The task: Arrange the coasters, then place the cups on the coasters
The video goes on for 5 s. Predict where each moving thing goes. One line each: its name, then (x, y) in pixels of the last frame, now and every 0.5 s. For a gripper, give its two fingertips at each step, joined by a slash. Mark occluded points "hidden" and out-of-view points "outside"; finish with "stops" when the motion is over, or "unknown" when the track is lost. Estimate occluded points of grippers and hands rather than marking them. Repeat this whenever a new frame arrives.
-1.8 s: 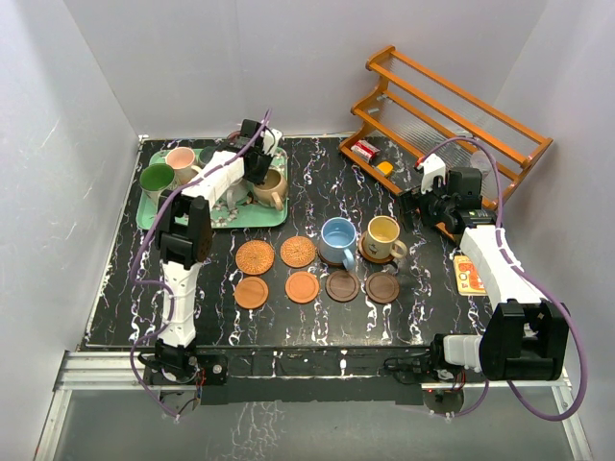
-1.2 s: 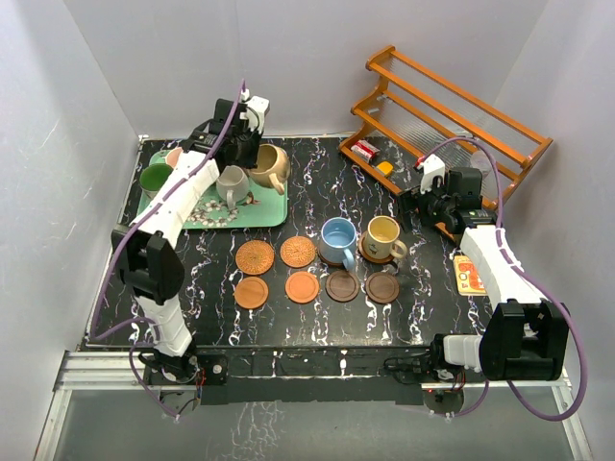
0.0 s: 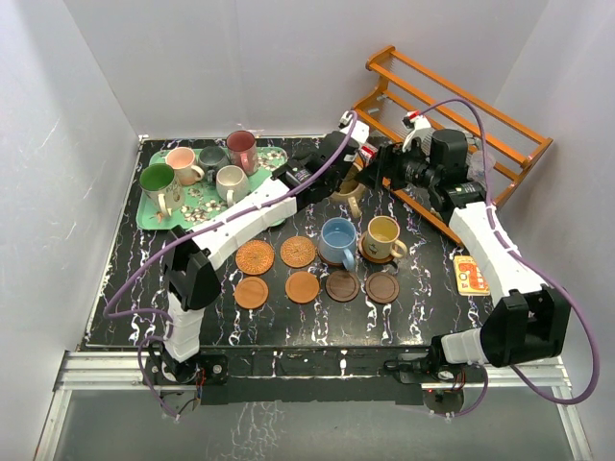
round tan mug: (348, 187) (355, 188) (359, 188) (362, 189) (364, 192) (371, 192) (377, 194) (388, 228) (387, 270) (385, 277) (386, 279)
robot's left gripper: (329, 169)/(331, 170) (337, 166)/(340, 168) (342, 168)/(345, 170) (349, 170)/(353, 172) (356, 171)/(361, 174) (382, 167)/(388, 171) (368, 165)/(374, 170) (284, 145)/(307, 166) (269, 147)/(300, 171) stops
robot's right gripper: (355, 175)/(376, 170) (360, 171)/(373, 170) (365, 174)/(376, 173) (370, 176)/(380, 175) (375, 180)/(383, 179) (385, 182)/(391, 181) (393, 181)/(398, 180) (394, 215)/(397, 212) (389, 264)/(391, 260) stops

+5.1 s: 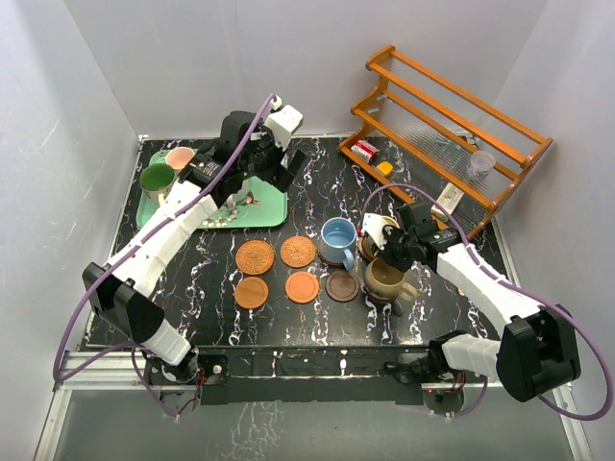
dark pink patterned mug: hidden hidden hidden hidden (242, 152) (242, 152) (242, 152) (243, 152) (251, 154) (262, 158) (268, 160)
robot's left gripper: (265, 149)/(296, 173) (265, 149)/(296, 172) (264, 149)/(294, 172) (263, 151)/(294, 173) (239, 147)/(272, 163) (206, 143)/(237, 150) (208, 142)/(233, 144) (220, 139)/(236, 140) (234, 142)/(243, 143) (252, 146)/(257, 148) (255, 149)/(258, 150)
robot's right gripper: (387, 262)/(389, 258) (388, 264)/(389, 260) (388, 264)/(390, 260) (387, 265)/(389, 259) (383, 254)/(390, 241) (370, 237)/(381, 221) stops

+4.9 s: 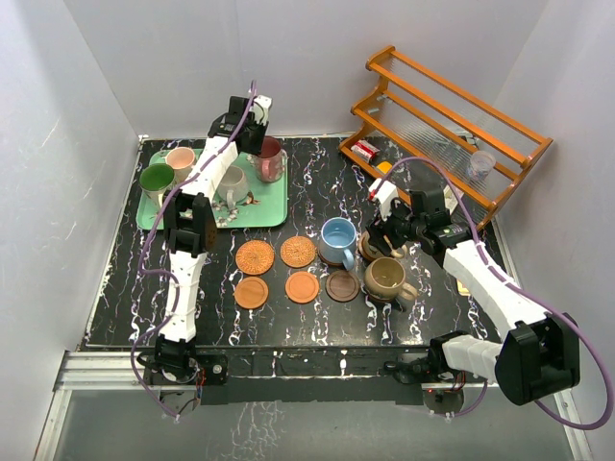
dark pink patterned mug: (268, 159) (269, 161) (266, 158) (280, 158) (302, 172) (306, 176) (307, 178) (312, 177) (328, 180) (349, 199) (343, 258)
robot's left gripper: (254, 148)/(259, 150) (257, 149)/(259, 149) (252, 147)/(254, 147) (265, 145)/(268, 146) (293, 158)/(296, 159) (291, 158)/(294, 159) (295, 161)/(298, 162) (296, 149)/(304, 152) (274, 148)/(296, 159) (237, 142)/(267, 153) (237, 151)/(267, 163)
robot's right gripper: (369, 240)/(382, 224) (369, 240)/(382, 224) (360, 208)/(375, 193) (317, 146)/(335, 136) (305, 151)/(323, 145) (315, 160)/(326, 157) (316, 168)/(322, 166) (322, 168)/(327, 167) (343, 158)/(347, 157) (353, 178)/(355, 174) (338, 241)/(339, 237)

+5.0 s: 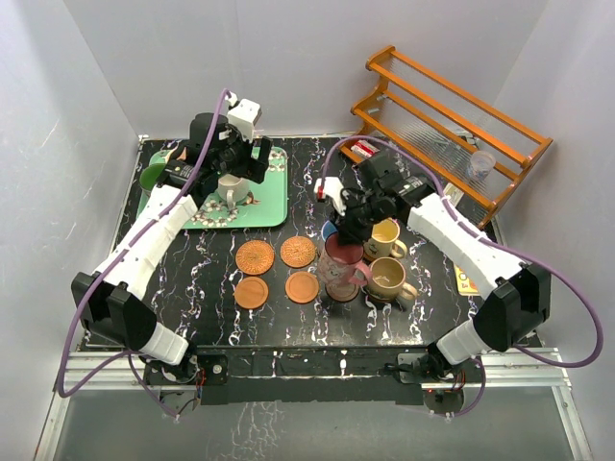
dark pink patterned mug: (342, 262) (337, 277) (338, 275) (341, 276) stops
robot's right gripper: (338, 243)/(339, 239) (332, 259)/(333, 255) (334, 256)/(334, 253) (337, 258)/(338, 254) (340, 260)/(340, 256) (341, 260)/(342, 256) (342, 263)/(343, 259) (341, 263)/(342, 260) (340, 264)/(341, 261) (343, 260)/(344, 257) (344, 260)/(345, 257)

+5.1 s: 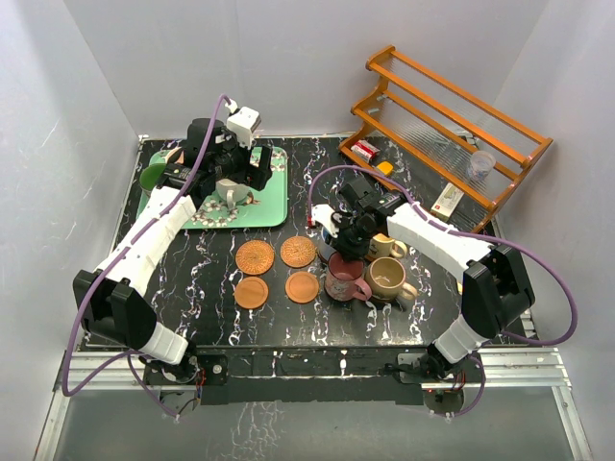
off-white mug: (232, 185) (232, 185) (232, 185) (232, 185) (232, 185) (232, 185) (232, 185) (232, 185) (236, 188) (249, 197) (254, 201)
robot's left gripper: (240, 158)/(271, 173) (240, 158)/(272, 173) (240, 160)/(271, 174) (239, 160)/(270, 174) (237, 161)/(268, 176) (213, 163)/(244, 174) (204, 165)/(229, 171) (215, 171)/(235, 174) (221, 174)/(241, 179) (238, 193)/(256, 197) (232, 177)/(251, 187)
robot's right gripper: (344, 260)/(345, 257) (344, 261)/(345, 258) (344, 261)/(345, 257) (341, 264)/(344, 255) (342, 247)/(348, 230) (378, 213)/(389, 201) stops

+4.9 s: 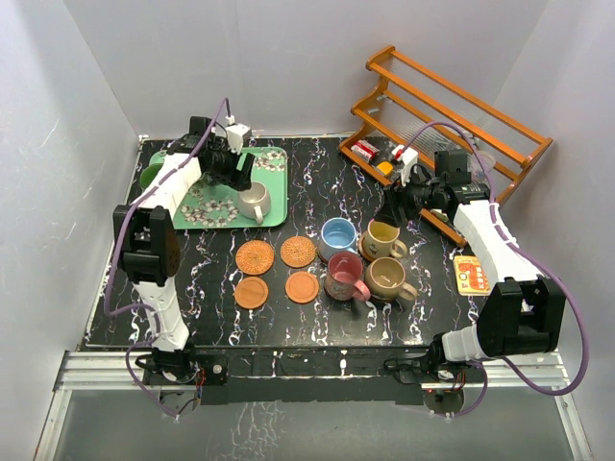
off-white mug: (254, 201) (254, 201) (258, 200) (258, 201) (276, 222) (294, 238) (299, 242) stops
robot's left gripper: (232, 177)/(251, 187) (246, 180)/(257, 189) (251, 188)/(254, 191) (247, 189)/(249, 191) (272, 201)/(273, 203) (286, 221)/(288, 223) (290, 225)/(291, 227) (290, 226)/(291, 228) stops
robot's right gripper: (375, 216)/(387, 204) (374, 217)/(387, 205) (374, 219)/(387, 206) (375, 219)/(388, 207) (375, 220)/(388, 208) (378, 219)/(392, 207) (388, 214)/(412, 200) (391, 207)/(418, 194) stops

